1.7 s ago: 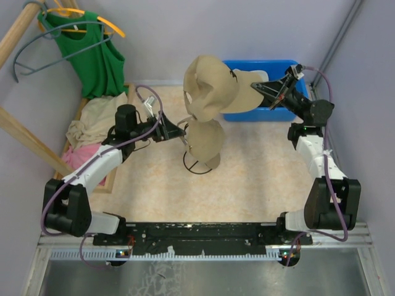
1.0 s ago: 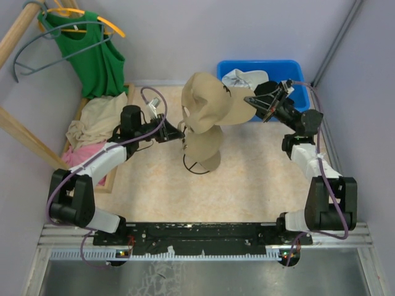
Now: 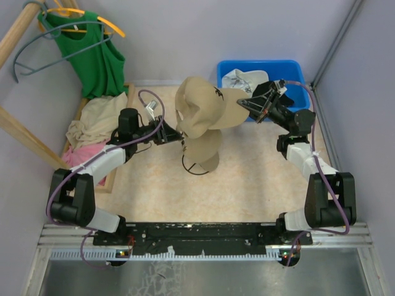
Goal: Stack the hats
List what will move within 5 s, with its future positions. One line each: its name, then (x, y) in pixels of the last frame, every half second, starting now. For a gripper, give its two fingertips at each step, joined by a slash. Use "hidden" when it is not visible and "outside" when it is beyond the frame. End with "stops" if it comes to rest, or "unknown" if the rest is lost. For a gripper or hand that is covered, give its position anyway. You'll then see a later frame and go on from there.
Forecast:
tan cap with black logo: (209, 107) (209, 109) (209, 111) (207, 113) (205, 120) (202, 126) (201, 132) (203, 137) (205, 139) stops
robot's left gripper: (181, 138)/(184, 137) (179, 130)/(184, 129) (180, 131)/(181, 131) (178, 138)/(178, 138) (176, 149)/(176, 149) stops
robot's right gripper: (237, 101)/(237, 101) (237, 102)/(237, 103) (237, 104)/(237, 104) (237, 104)/(237, 105) (236, 108)/(236, 108) (226, 117)/(226, 117) (224, 124)/(224, 124) (230, 132)/(230, 133) (234, 138)/(234, 138) (235, 142)/(235, 142) (231, 148)/(236, 153)

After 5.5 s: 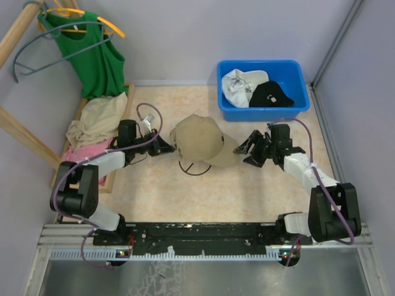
robot's left gripper: (175, 150)/(175, 150) (170, 146)/(172, 145) (166, 144)/(170, 142) (164, 140)/(169, 138) (165, 136)/(170, 134) (171, 133)/(175, 131) (175, 136)/(175, 136) (174, 144)/(174, 144) (175, 149)/(175, 149) (171, 143)/(175, 141) (166, 141)/(174, 138)
robot's right gripper: (235, 151)/(244, 159) (236, 150)/(245, 159) (236, 150)/(245, 158) (236, 150)/(245, 159) (236, 150)/(245, 159) (235, 150)/(245, 159) (236, 148)/(245, 158) (234, 145)/(242, 154) (235, 128)/(244, 137) (246, 92)/(258, 101) (260, 81)/(278, 91)

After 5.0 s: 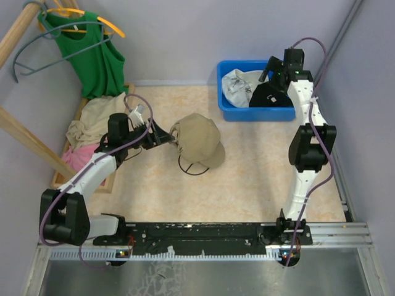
black cap with gold logo: (270, 95) (270, 95) (269, 95) (268, 92) (263, 86) (260, 84) (249, 83) (251, 86) (247, 88) (248, 91) (250, 106)
robot's left gripper: (166, 141)/(174, 137) (160, 134)/(171, 129) (155, 114)/(166, 109) (170, 94)/(179, 91) (191, 91)/(199, 88) (211, 95)/(212, 83) (227, 100)/(225, 85) (231, 99)/(231, 84) (234, 99)/(235, 84) (235, 97)/(236, 86) (236, 86)/(236, 86)
robot's right gripper: (261, 81)/(279, 90) (262, 101)/(280, 108) (268, 104)/(270, 105) (274, 77)/(277, 79) (268, 66)/(271, 67) (265, 51)/(268, 53) (256, 55)/(259, 57) (254, 56)/(257, 57) (245, 62)/(247, 63) (240, 78)/(243, 79) (237, 85)/(240, 85)

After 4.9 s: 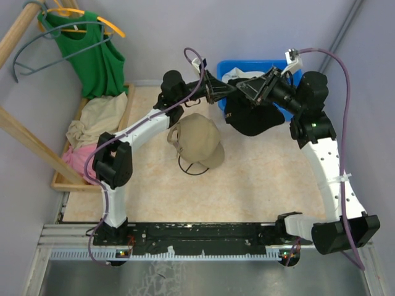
black cap with gold logo: (252, 110) (240, 74) (224, 61) (227, 62) (231, 65) (230, 65) (230, 55) (229, 59) (231, 62) (226, 62) (216, 57)
robot's left gripper: (236, 89)/(236, 89) (228, 58)/(228, 58) (212, 48)/(212, 48) (210, 42)/(210, 42) (214, 41)/(214, 41) (211, 48)/(211, 48) (186, 60)/(183, 52) (219, 86)/(218, 76) (221, 94)/(222, 83) (223, 91)/(224, 81) (224, 80)/(224, 80)
robot's right gripper: (238, 85)/(240, 85) (234, 82)/(241, 84) (252, 83)/(241, 91) (252, 85)/(242, 93) (249, 78)/(242, 84) (246, 74)/(246, 75) (255, 58)/(255, 58) (250, 66)/(250, 67) (254, 67)/(255, 67) (250, 66)/(250, 66) (245, 58)/(251, 59)

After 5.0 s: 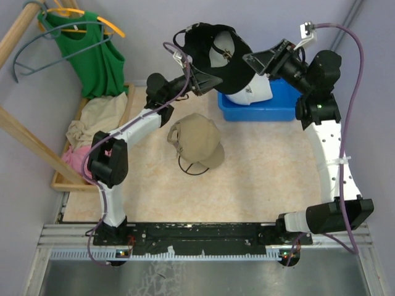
black cap with gold logo: (215, 56) (184, 38) (185, 44) (182, 44) (178, 43) (177, 39) (182, 29) (193, 25) (201, 37) (199, 43) (198, 45)
robot's left gripper: (221, 79)/(221, 79) (200, 63)/(200, 63) (201, 68)/(201, 68) (201, 67)/(201, 67) (201, 66)/(201, 66) (203, 63)/(201, 67) (202, 71)/(196, 76) (195, 72)/(187, 76) (197, 67)/(192, 69) (203, 71)/(199, 68) (203, 70)/(201, 67)
robot's right gripper: (243, 56)/(250, 58) (241, 59)/(236, 69) (237, 66)/(223, 76) (230, 67)/(216, 77) (224, 67)/(217, 71) (216, 72)/(216, 72) (217, 57)/(217, 57) (220, 48)/(220, 49) (216, 57)/(216, 57) (214, 62)/(214, 62) (209, 67)/(209, 67)

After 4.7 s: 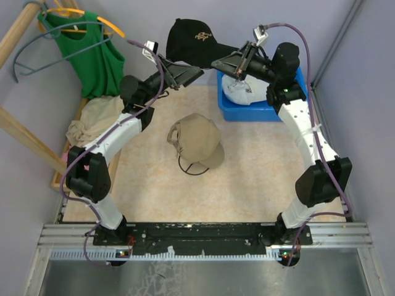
black cap with gold logo: (197, 45) (198, 48) (197, 54) (186, 49) (191, 52) (194, 53) (203, 48) (212, 47) (207, 65) (208, 67) (207, 69)
robot's left gripper: (203, 71)/(200, 68) (203, 70)/(202, 66) (203, 67)/(203, 67) (191, 64)/(191, 64) (195, 67)/(195, 67) (197, 68)/(197, 68) (196, 71)/(196, 71) (167, 84)/(166, 84) (166, 121)/(167, 118) (164, 137)/(169, 132) (169, 140)/(175, 134)
robot's right gripper: (211, 64)/(211, 65) (209, 73)/(209, 74) (210, 82)/(212, 84) (229, 76)/(228, 83) (226, 62)/(225, 69) (217, 65)/(217, 70) (216, 66)/(216, 66) (237, 60)/(237, 60) (238, 75)/(238, 75) (239, 78)/(239, 78) (239, 80)/(239, 80)

